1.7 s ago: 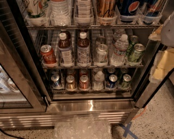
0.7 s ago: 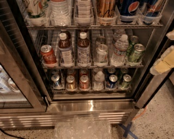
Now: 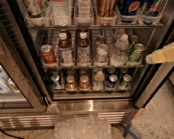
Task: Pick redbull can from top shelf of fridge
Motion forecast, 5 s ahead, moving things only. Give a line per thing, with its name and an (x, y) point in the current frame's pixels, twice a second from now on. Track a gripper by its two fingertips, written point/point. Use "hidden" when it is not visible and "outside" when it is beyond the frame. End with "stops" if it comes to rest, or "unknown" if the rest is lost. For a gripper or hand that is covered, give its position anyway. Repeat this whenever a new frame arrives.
robot gripper with yellow fingers: (147, 60)/(173, 31) (146, 55)/(173, 29) (142, 52)/(173, 28) (136, 43)/(172, 24) (131, 41)/(169, 25) (129, 41)/(162, 27) (128, 37)/(153, 29) (131, 30)/(153, 23) (134, 24)/(155, 17) (138, 19)/(157, 12) (141, 16)/(160, 10)

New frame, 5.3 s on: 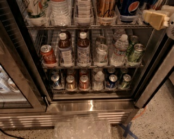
blue and silver Red Bull can: (154, 10) (154, 10) (154, 10) (154, 10) (154, 10) (154, 10) (153, 10) (153, 9) (152, 9) (154, 7) (156, 5)
robot gripper with yellow fingers: (143, 15)/(163, 8) (143, 15)/(163, 9) (141, 16)/(162, 10) (143, 16)/(164, 10) (145, 13)/(165, 7) (144, 11)/(165, 6) (141, 12)/(161, 7) (140, 10)/(160, 6) (142, 8)/(159, 4) (144, 6)/(159, 3) (145, 3)/(160, 1)

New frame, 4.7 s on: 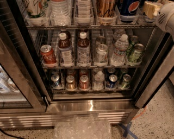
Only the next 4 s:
blue and silver Red Bull can: (154, 7) (156, 4) (158, 6) (161, 11) (160, 14) (156, 17) (152, 21) (128, 41) (114, 55)
robot gripper with yellow fingers: (144, 5)/(159, 3) (146, 2)/(161, 1) (147, 5)/(160, 3) (149, 11)/(160, 8) (146, 16)/(156, 13) (141, 21)/(151, 17) (136, 26)/(145, 22) (115, 46)/(122, 42) (104, 60)/(110, 56)

